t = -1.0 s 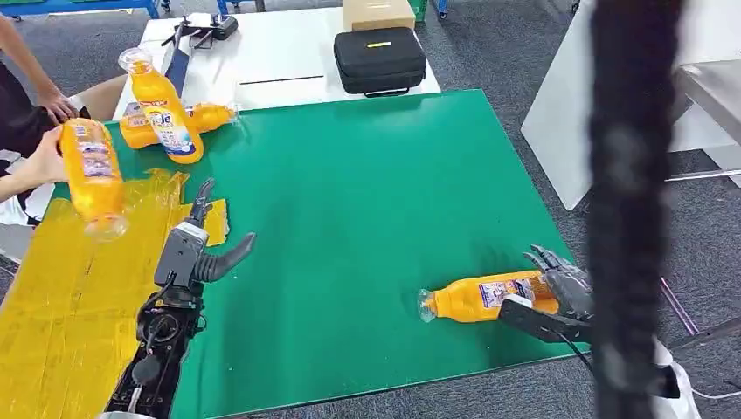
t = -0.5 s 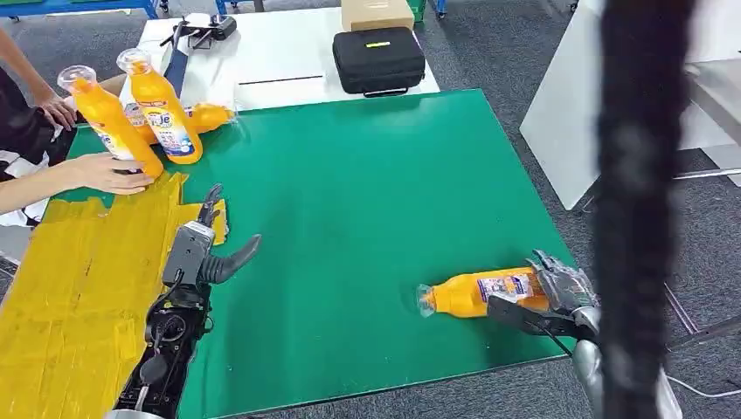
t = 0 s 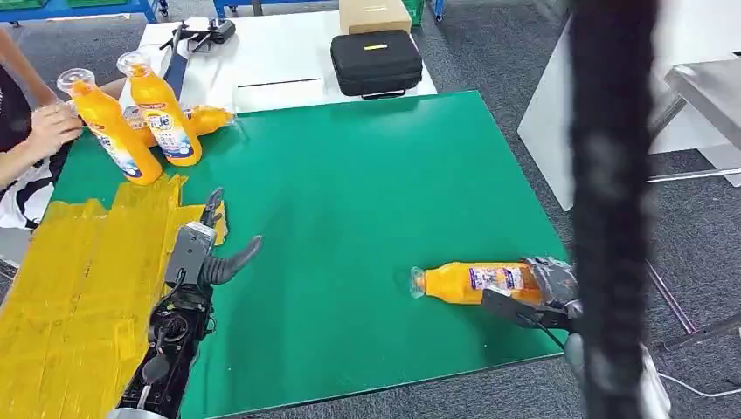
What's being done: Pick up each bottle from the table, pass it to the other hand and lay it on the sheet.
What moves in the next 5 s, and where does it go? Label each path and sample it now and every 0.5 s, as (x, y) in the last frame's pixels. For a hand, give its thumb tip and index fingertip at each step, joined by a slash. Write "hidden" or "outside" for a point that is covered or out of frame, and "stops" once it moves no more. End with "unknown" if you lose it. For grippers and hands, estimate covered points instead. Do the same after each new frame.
orange detergent bottle: (480, 282) (446, 244) (423, 219) (399, 194) (372, 191) (333, 188) (310, 191) (294, 200) (275, 205) (269, 204) (250, 204)
left robot hand: (259, 238)/(221, 190) (263, 235)/(228, 188) (283, 225)/(263, 172) (302, 215)/(298, 156) (317, 218)/(303, 161) (332, 225)/(294, 171) (334, 228)/(285, 168) (323, 222)/(287, 155) (306, 216)/(268, 155) (293, 211)/(273, 175) (273, 206)/(246, 176)
right robot hand: (513, 303)/(523, 259) (482, 274)/(491, 228) (443, 256)/(458, 208) (405, 238)/(426, 189) (382, 235)/(401, 184) (352, 234)/(367, 178) (335, 240)/(347, 182) (320, 248)/(333, 191) (311, 255)/(322, 199) (310, 256)/(323, 201) (312, 261)/(325, 200)
human hand on the left: (65, 105)/(82, 122) (79, 95)/(95, 102) outside outside outside outside outside outside outside outside outside
human hand on the right: (56, 123)/(72, 127) outside outside (25, 130)/(52, 145) (7, 106)/(31, 118) (11, 106)/(34, 115) (12, 113)/(39, 123) (12, 110)/(39, 120) stops

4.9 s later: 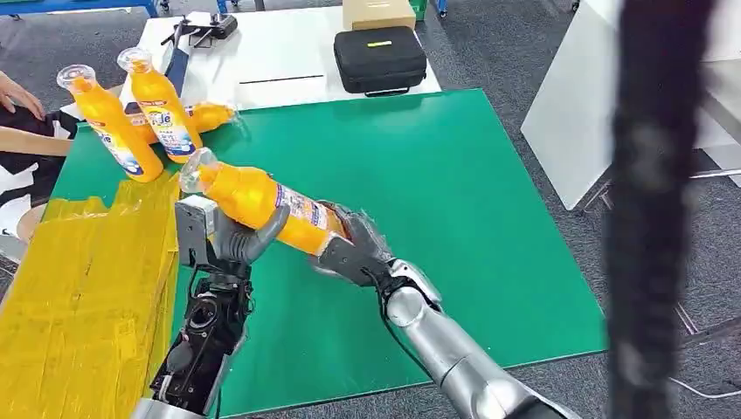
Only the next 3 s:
orange detergent bottle: (265, 206) (188, 196) (140, 160) (182, 240) (155, 257) (139, 251) (141, 226)
left robot hand: (286, 208)/(264, 177) (222, 199)/(174, 170) (157, 188)/(110, 141) (204, 251)/(203, 211) (185, 266)/(182, 226) (166, 259)/(154, 216) (169, 241)/(155, 199)
right robot hand: (310, 259)/(321, 203) (320, 267)/(341, 189) (344, 263)/(384, 171) (352, 289)/(397, 186) (352, 301)/(395, 197) (346, 299)/(389, 197) (347, 296)/(388, 197)

